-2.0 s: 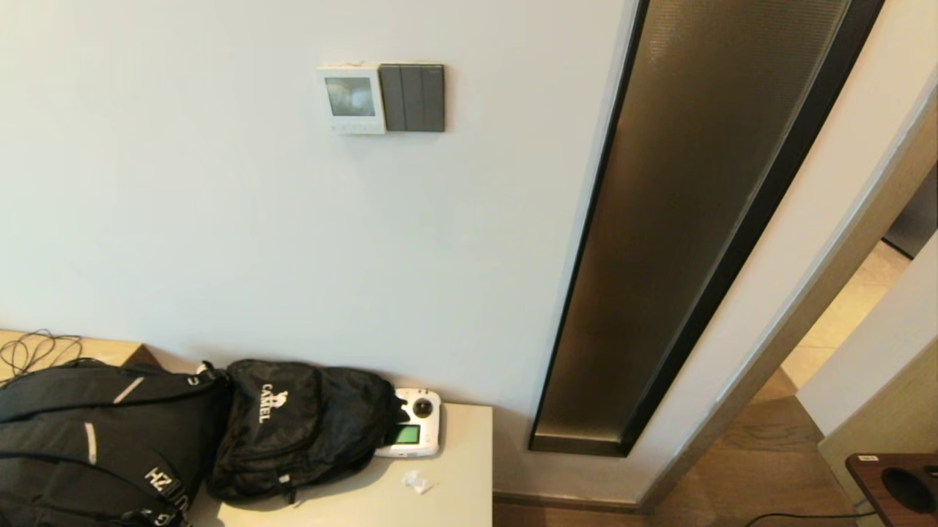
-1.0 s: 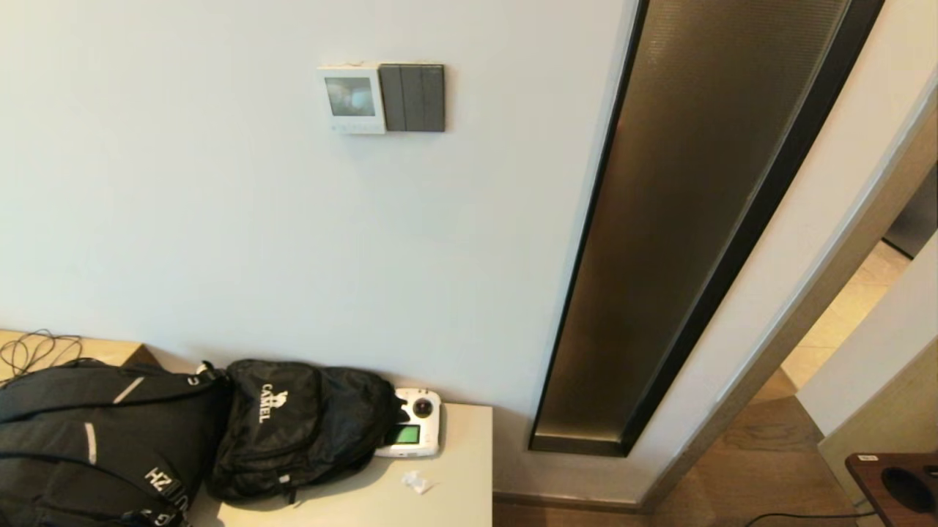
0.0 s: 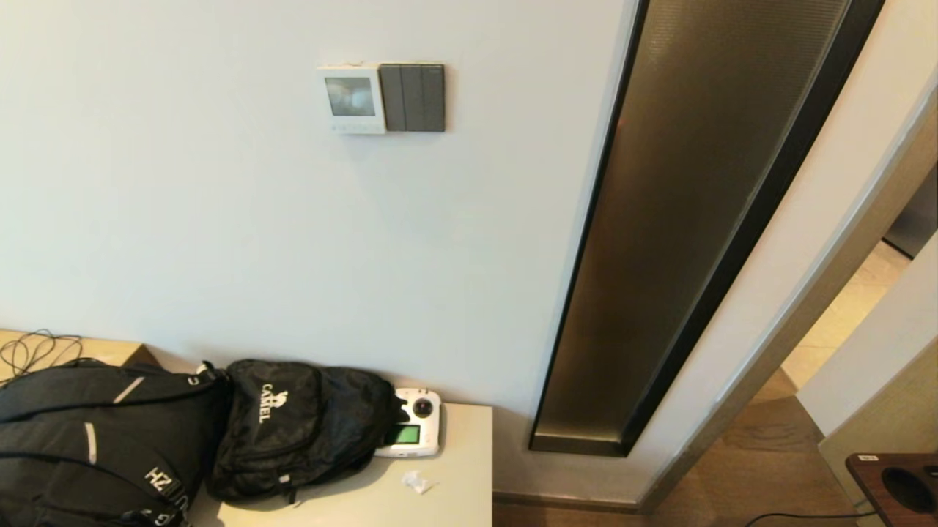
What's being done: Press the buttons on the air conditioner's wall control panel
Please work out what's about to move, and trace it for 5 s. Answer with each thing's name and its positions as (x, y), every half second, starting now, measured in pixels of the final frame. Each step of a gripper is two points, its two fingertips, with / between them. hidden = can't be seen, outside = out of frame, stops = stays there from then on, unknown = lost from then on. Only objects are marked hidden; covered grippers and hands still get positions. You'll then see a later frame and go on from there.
robot's left gripper: outside outside (251, 54)/(252, 53) (354, 113)/(355, 113) (378, 128)/(379, 128) (386, 128)/(387, 128) (384, 130)/(385, 129) (376, 127)/(377, 126) (370, 121)/(371, 121) (356, 122)/(357, 121) (352, 117)/(354, 117)

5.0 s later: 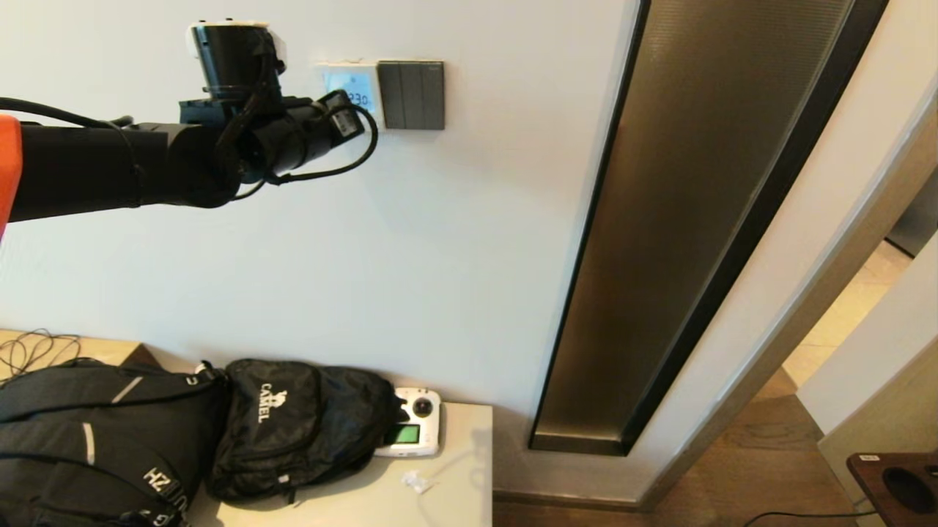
robot's left gripper: (352, 117)/(354, 117) (359, 124)/(360, 124) (365, 127)/(366, 127) (369, 128)/(370, 127) (369, 130)/(370, 129) (363, 128)/(364, 128) (364, 128)/(365, 127) (370, 129)/(371, 129) (363, 130)/(364, 129) (358, 121)/(360, 120) (367, 124)/(368, 123)

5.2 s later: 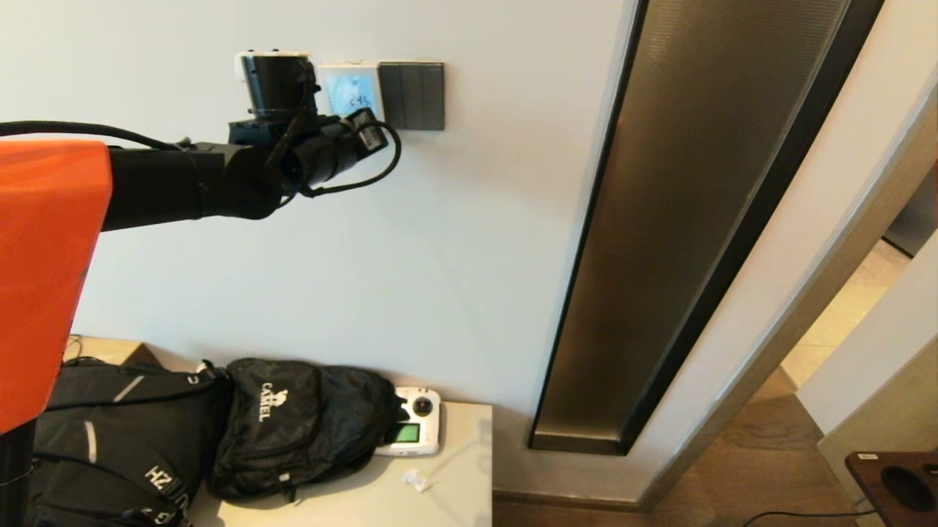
robot's left gripper: (371, 131)/(372, 131) (366, 129)/(367, 129) (351, 173)/(352, 172) (263, 206)/(264, 206) (107, 244)/(109, 244) (4, 419)/(6, 418) outside outside outside stops

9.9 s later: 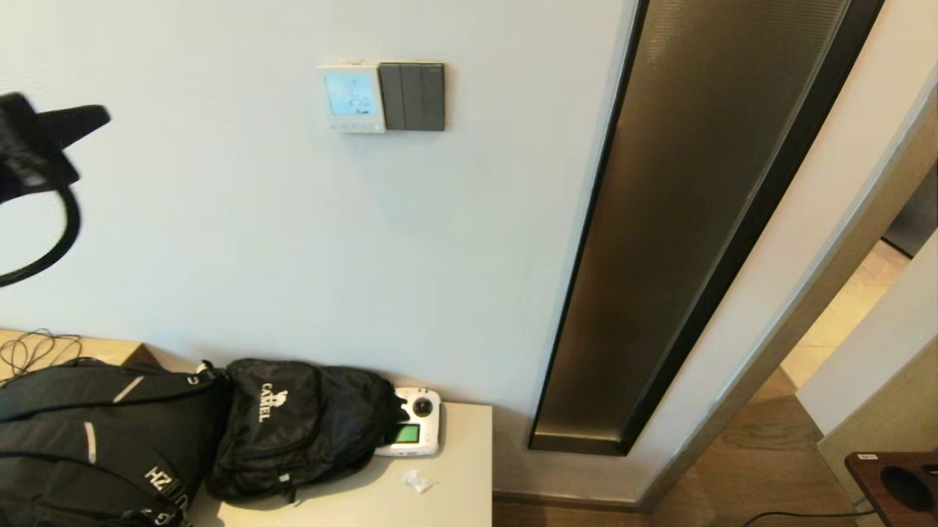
robot's left gripper: (97, 110)/(99, 110) (313, 72)/(315, 72) (386, 119)/(387, 119) (390, 127)/(391, 127) (376, 121)/(378, 121) (372, 120)/(373, 120) (359, 91)/(360, 91) (234, 166)/(236, 166) (41, 340)/(44, 339) outside outside

